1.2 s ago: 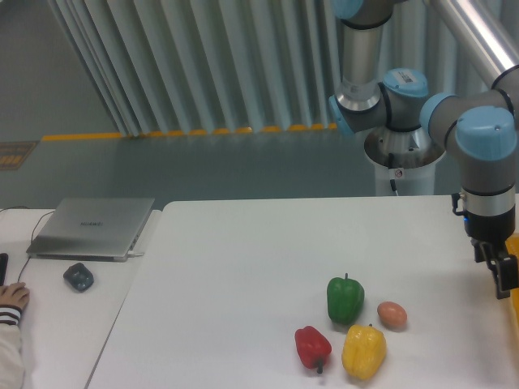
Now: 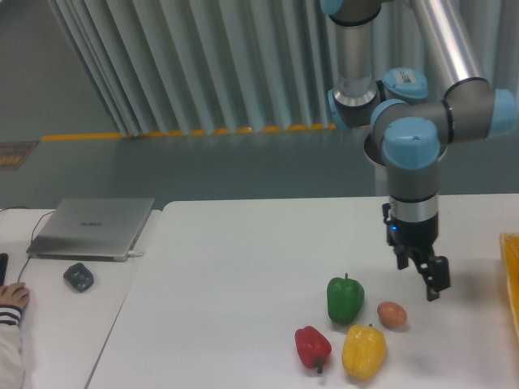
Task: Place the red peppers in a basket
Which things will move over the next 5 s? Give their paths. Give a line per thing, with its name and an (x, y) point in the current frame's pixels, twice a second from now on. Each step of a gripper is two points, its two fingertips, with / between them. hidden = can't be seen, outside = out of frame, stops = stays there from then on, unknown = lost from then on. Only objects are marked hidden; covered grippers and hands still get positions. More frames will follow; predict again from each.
gripper: (433, 298)/(404, 270) (411, 292)/(384, 265) (393, 290)/(360, 267) (395, 292)/(359, 271) (386, 289)/(350, 269) (355, 310)/(311, 302) (346, 316)/(300, 313) (316, 322)/(273, 315) (319, 329)/(276, 323) (327, 337)/(283, 332) (328, 345)/(284, 338)

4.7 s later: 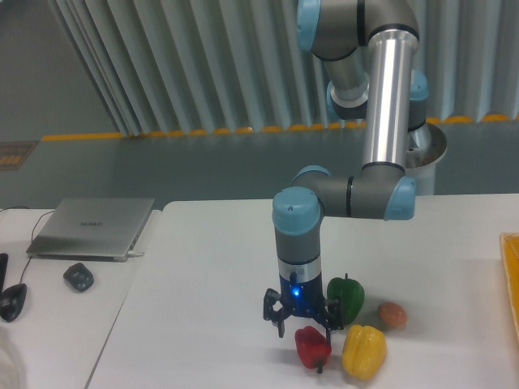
red bell pepper: (313, 348) (309, 346) (306, 344) (306, 328) (345, 309) (394, 296) (459, 290) hidden hidden hidden hidden
gripper: (327, 340)/(284, 334) (325, 346)/(287, 341) (319, 345)/(292, 341) (314, 337)/(291, 333) (350, 310)/(330, 300) (394, 301)/(378, 287) (459, 294)/(447, 278) outside/(514, 271) outside outside outside

